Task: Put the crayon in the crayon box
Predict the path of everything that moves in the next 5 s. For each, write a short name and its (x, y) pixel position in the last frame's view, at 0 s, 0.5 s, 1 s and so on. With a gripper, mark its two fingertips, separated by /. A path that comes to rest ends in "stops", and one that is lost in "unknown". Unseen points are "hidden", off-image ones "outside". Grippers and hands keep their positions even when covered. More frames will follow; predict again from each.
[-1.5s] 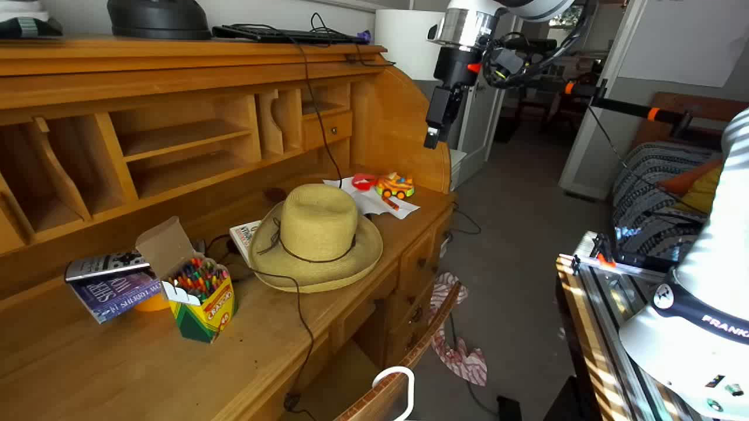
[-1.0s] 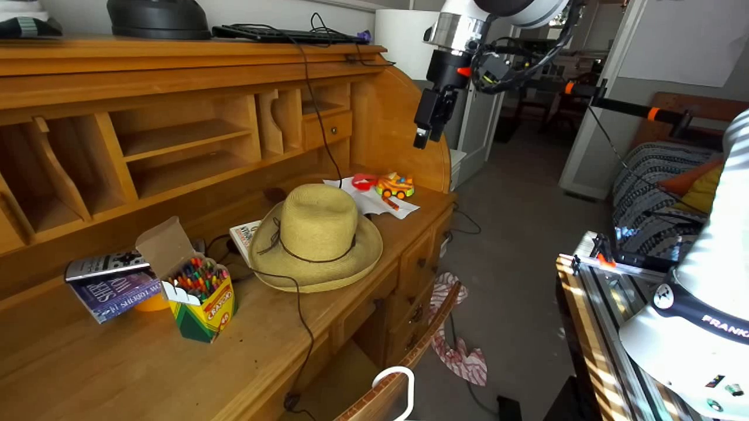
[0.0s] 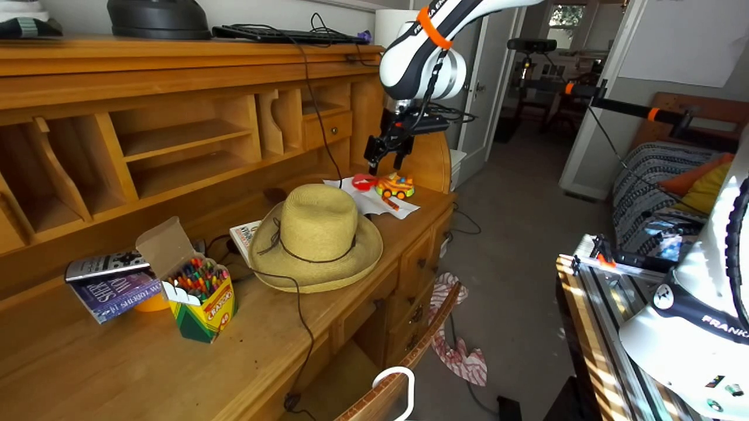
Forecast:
gripper: (396, 169)/(374, 175) (391, 182)/(369, 187) (389, 185)/(366, 190) (388, 190)/(367, 193) (384, 197)/(376, 198) (384, 200)/(373, 201) (384, 196)/(372, 197) (387, 194)/(381, 196) (392, 196)/(387, 199) stops

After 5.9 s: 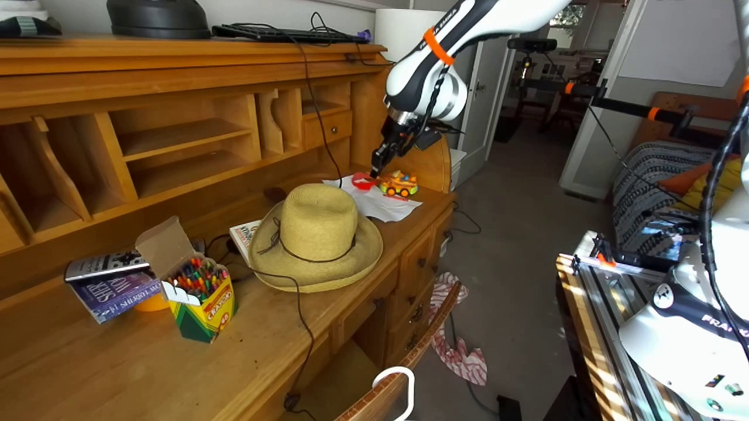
orange crayon: (385, 179) (364, 188) (342, 196) (324, 205) (311, 213) (301, 211) (293, 205) (254, 199) (218, 205) (198, 219) (191, 255)
gripper: (376, 177)/(374, 178) (346, 149)/(345, 150) (320, 166)/(320, 167) (314, 207)/(314, 209) (300, 211)/(300, 213) (294, 202)/(294, 204) (294, 199)/(293, 201) (244, 191)/(243, 194) (204, 195)/(203, 197) (187, 205)/(184, 208) (179, 251)/(177, 254)

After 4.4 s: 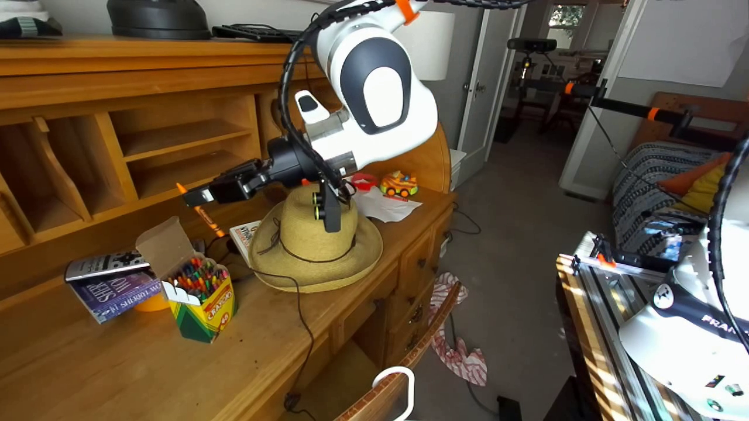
orange crayon: (200, 210) (192, 252) (187, 268) (183, 265) (181, 260) (182, 266) stops
gripper: (191, 201)/(189, 203) (180, 244)/(178, 247) (173, 264)/(171, 268) (173, 256)/(171, 259) (170, 246)/(168, 249) (171, 255)/(169, 258) stops

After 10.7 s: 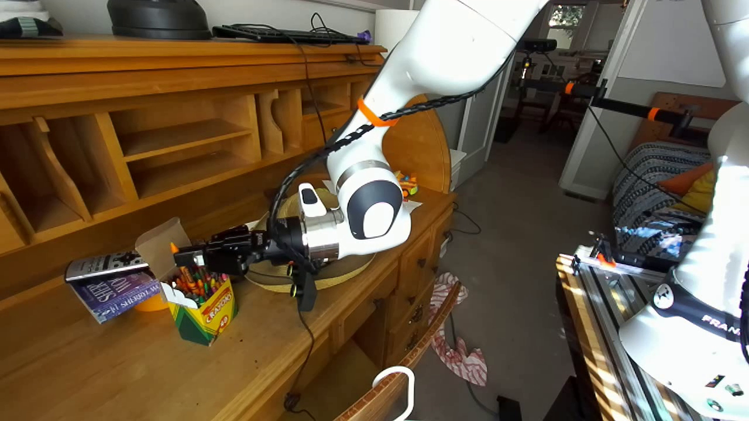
orange crayon: (186, 271) (187, 267) (188, 268) (189, 271) (193, 281) (196, 287) (198, 292) stops
gripper: (178, 259)/(176, 262) (178, 255)/(177, 258) (179, 256)/(178, 259) (181, 259)/(180, 261) (188, 269)/(187, 272) (190, 277)/(189, 281) (195, 259)/(188, 280) (198, 234)/(190, 258) (178, 236)/(174, 245) (184, 243)/(184, 243) (179, 253)/(179, 253)

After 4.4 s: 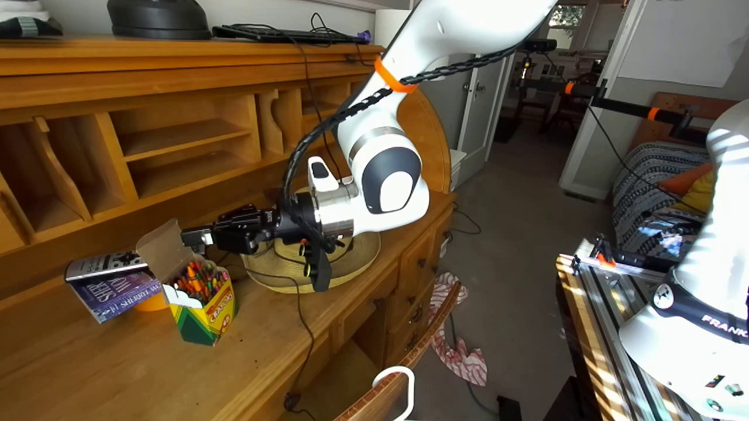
gripper: (184, 241)/(183, 242) (182, 251)/(181, 252) (173, 258)/(173, 259) (177, 269)/(176, 269) (178, 274)/(178, 274) (171, 264)/(171, 264) (183, 265)/(182, 265) (184, 266)/(184, 266) (192, 277)/(192, 277) stops

